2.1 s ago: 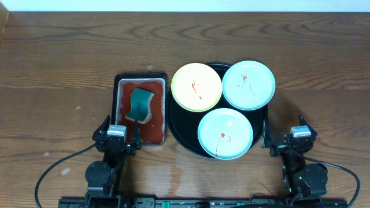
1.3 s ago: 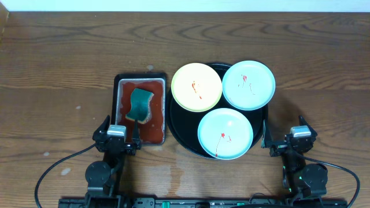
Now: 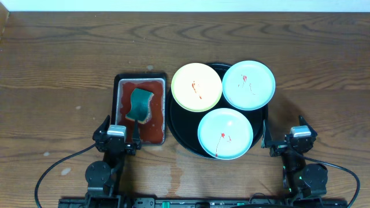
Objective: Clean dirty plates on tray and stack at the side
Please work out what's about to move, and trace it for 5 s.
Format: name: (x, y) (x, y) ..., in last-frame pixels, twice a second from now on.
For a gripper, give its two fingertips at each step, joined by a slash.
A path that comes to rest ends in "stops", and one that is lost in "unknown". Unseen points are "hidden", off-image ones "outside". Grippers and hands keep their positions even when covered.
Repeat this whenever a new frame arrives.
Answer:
robot's left gripper: (114, 113)/(139, 118) (114, 117)/(138, 119) (115, 121)/(139, 120) (116, 114)/(140, 112) (117, 100)/(141, 95) (126, 85)/(146, 84) (138, 99)/(153, 99) (144, 100)/(145, 100) (140, 101)/(150, 101) (140, 102)/(150, 101) (144, 102)/(146, 102)
robot's right gripper: (265, 121)/(297, 116) (265, 121)/(296, 118) (263, 126)/(292, 124) (259, 124)/(288, 123) (252, 117)/(280, 116) stops

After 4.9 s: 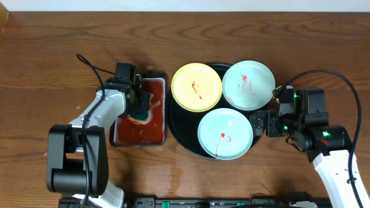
green and yellow sponge: (140, 107) (138, 110) (142, 109) (148, 101) (145, 92) (146, 89) (148, 83) (149, 80) (150, 79) (151, 79) (149, 93)
robot's left gripper: (144, 102)/(146, 102) (142, 103)/(144, 103) (145, 103)/(147, 103) (151, 96)/(153, 95) (145, 87)/(146, 87) (145, 83)/(146, 83) (147, 78)/(148, 78) (148, 76)/(149, 76) (148, 74)/(150, 74) (149, 74)/(150, 74) (152, 86)/(153, 86)
robot's right gripper: (251, 118)/(279, 116) (251, 118)/(279, 116) (251, 118)/(279, 116) (251, 118)/(279, 116) (251, 117)/(278, 115) (242, 124)/(263, 123) (242, 130)/(254, 130) (246, 130)/(248, 130) stops

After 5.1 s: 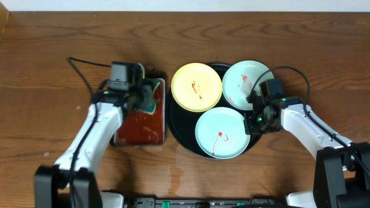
green and yellow sponge: (148, 96) (168, 105) (206, 113) (220, 133) (225, 131) (227, 133) (221, 131) (217, 128) (222, 130) (227, 134) (218, 128)
robot's left gripper: (150, 91)/(152, 91) (161, 103)/(162, 103) (209, 111)/(210, 111) (225, 133)/(226, 133) (232, 131)/(233, 131) (235, 132)/(236, 132) (221, 131)/(222, 131) (216, 126)/(218, 126) (233, 131)/(235, 132) (229, 134)/(231, 134) (218, 125)/(220, 125)

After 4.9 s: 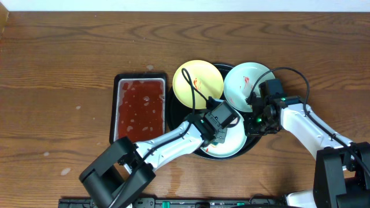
green and yellow sponge: (217, 128) (218, 127) (224, 131) (209, 122) (179, 109) (145, 101) (142, 106) (142, 107) (157, 107) (189, 113) (200, 117)
light blue plate: (220, 131) (220, 131) (220, 131) (220, 131) (220, 131) (219, 131) (221, 122) (230, 115) (227, 126) (223, 130) (221, 130)
robot's left gripper: (220, 127)/(222, 128) (221, 122)/(222, 123) (231, 131)/(232, 132) (214, 120)/(216, 120) (181, 104)/(183, 104) (149, 95)/(150, 95) (145, 100)/(147, 99) (145, 101)/(147, 101) (158, 102)/(159, 101) (198, 107)/(199, 108) (208, 117)/(210, 117)
robot's right gripper: (246, 131)/(246, 131) (244, 131)/(249, 131) (243, 130)/(249, 130) (244, 130)/(248, 130) (241, 128)/(243, 128) (241, 129)/(241, 129) (246, 118)/(246, 118) (255, 110)/(255, 110) (253, 124)/(253, 124) (247, 138)/(247, 138) (235, 129)/(245, 131)

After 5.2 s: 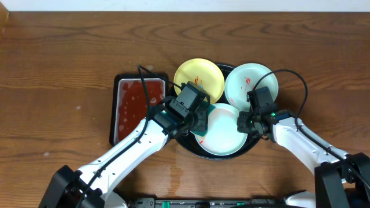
light blue plate: (220, 129) (218, 127) (212, 133) stops
pale green plate: (251, 88) (251, 87) (258, 98) (258, 97) (258, 96) (259, 96) (259, 97) (260, 99) (261, 102) stops
yellow plate: (199, 83) (199, 79) (209, 78) (209, 78) (209, 78) (209, 78) (210, 78) (212, 78) (214, 77) stops
robot's left gripper: (208, 116)/(209, 117) (208, 116)/(209, 117) (208, 116)/(209, 117) (207, 117)/(208, 117) (206, 117)/(207, 117) (205, 116)/(206, 117) (210, 120)/(211, 121) (203, 116)/(205, 117) (193, 99)/(195, 100) (211, 112)/(212, 113) (206, 119)/(207, 119)
robot's right gripper: (238, 123)/(247, 125) (243, 128)/(243, 128) (230, 138)/(239, 140) (236, 121)/(241, 122) (239, 132)/(239, 132) stops

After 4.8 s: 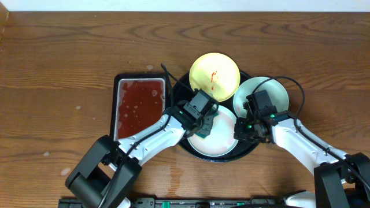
green and yellow sponge: (204, 122) (199, 117) (199, 119) (199, 120) (199, 118) (198, 110) (201, 117) (211, 128) (206, 117) (160, 95) (146, 108)
robot's left gripper: (210, 120)/(211, 120) (202, 113)/(203, 114) (198, 100)/(199, 101) (207, 111)/(208, 112) (206, 116)/(207, 117) (200, 105)/(202, 106) (206, 119)/(207, 119) (222, 130)/(223, 130) (211, 115)/(213, 115) (162, 91)/(163, 91) (148, 102)/(150, 102)

